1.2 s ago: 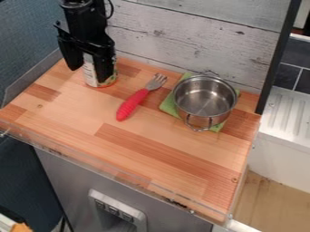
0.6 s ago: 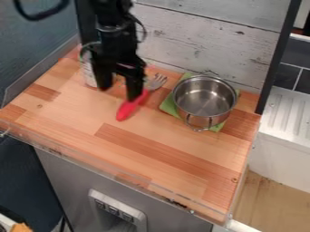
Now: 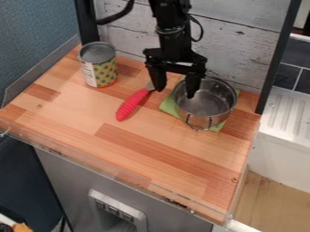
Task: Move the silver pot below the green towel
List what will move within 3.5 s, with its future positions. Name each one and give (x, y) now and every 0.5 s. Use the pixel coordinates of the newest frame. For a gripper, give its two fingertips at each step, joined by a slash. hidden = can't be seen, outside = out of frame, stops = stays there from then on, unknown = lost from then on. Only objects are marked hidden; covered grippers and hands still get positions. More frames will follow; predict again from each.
silver pot: (205, 101) (205, 101) (208, 102) (210, 103) (215, 103) (219, 103) (194, 100) (170, 135)
green towel: (200, 102) (200, 102) (202, 103) (204, 104) (208, 105) (213, 106) stops
black robot gripper: (160, 91)/(190, 97) (168, 102)/(193, 111) (170, 99)/(198, 108) (172, 96)/(202, 106) (177, 95)/(199, 102) (184, 94)/(193, 98) (160, 92)/(165, 94) (138, 123)/(144, 126)

